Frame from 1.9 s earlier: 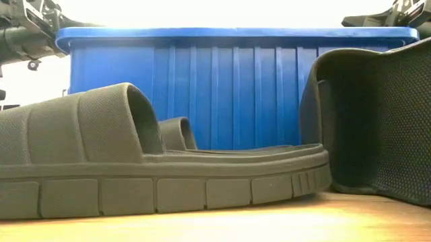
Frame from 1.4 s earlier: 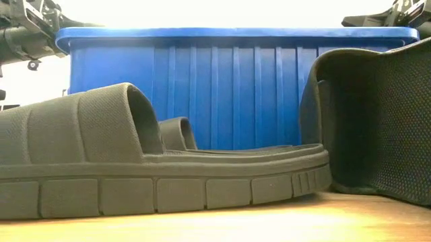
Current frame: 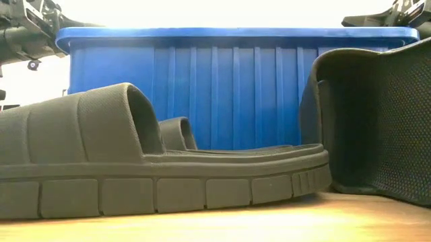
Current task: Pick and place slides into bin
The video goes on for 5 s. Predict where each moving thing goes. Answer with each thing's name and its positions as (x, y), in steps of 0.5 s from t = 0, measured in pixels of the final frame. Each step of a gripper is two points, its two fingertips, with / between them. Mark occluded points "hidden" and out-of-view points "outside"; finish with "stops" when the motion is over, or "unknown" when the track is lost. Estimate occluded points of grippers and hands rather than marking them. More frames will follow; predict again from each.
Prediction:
robot's left gripper: (111, 9)/(111, 9) (111, 9)/(111, 9) (110, 0)/(110, 0) outside outside outside outside outside outside outside outside
robot's right gripper: (342, 21)/(342, 21) (344, 13)/(344, 13) outside outside outside outside outside outside outside stops

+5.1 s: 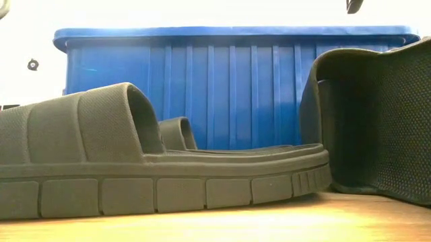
robot's left gripper: outside outside outside (182, 22)/(182, 22) (169, 88)/(169, 88) (158, 103)/(158, 103) (158, 110)/(158, 110) (159, 107)/(157, 118) (149, 104)/(141, 116) (164, 23)/(164, 5) outside

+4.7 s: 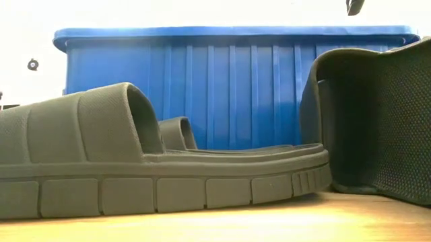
robot's left gripper: outside outside outside (23, 69)/outside outside outside outside (170, 62)/(170, 62) (161, 87)/(161, 87) (156, 94)/(156, 94) (150, 98)/(150, 105)

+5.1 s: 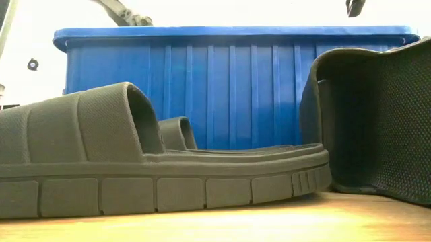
dark gray slide sandal: (143, 163) (143, 163) (143, 163) (143, 163) (143, 163) (143, 163) (133, 125) (121, 77) hidden (235, 4) hidden
robot's left gripper: (149, 96)/(147, 105) (154, 66)/(154, 76) outside outside outside (78, 56)/(176, 55) (55, 72)/(131, 81) outside outside outside (215, 65)/(215, 65)

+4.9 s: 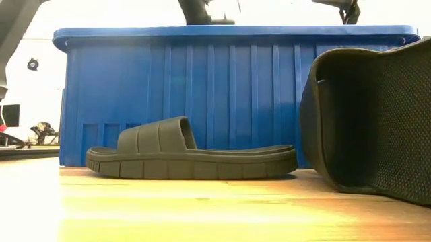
dark gray slide sandal: (189, 155) (189, 155) (189, 155) (189, 155) (189, 155) (189, 155) (189, 155) (189, 155) (187, 155) (179, 156) (166, 91)
robot's left gripper: (216, 57)/(216, 57) (203, 93)/(203, 93) (192, 108)/(192, 108) (192, 113)/(192, 120) (191, 99)/(186, 110) (235, 0)/outside outside (186, 63)/(248, 46) (148, 89)/(201, 89) (107, 116)/(158, 124) (113, 99)/(118, 100)
robot's right gripper: outside outside outside outside outside outside outside/(313, 6) (319, 13)/(318, 20) stops

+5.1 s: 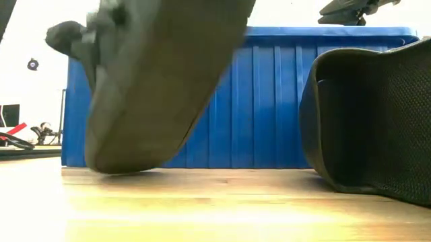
dark gray slide sandal: (164, 75) hidden (230, 7) hidden hidden hidden hidden hidden hidden hidden hidden
robot's left gripper: (119, 76)/(120, 76) outside (212, 27)/(212, 27) (191, 82)/(191, 82) (181, 105)/(181, 106) (181, 104)/(183, 112) (178, 93)/(179, 106) (178, 78)/(179, 90) (181, 77)/(183, 87) (216, 8)/outside outside

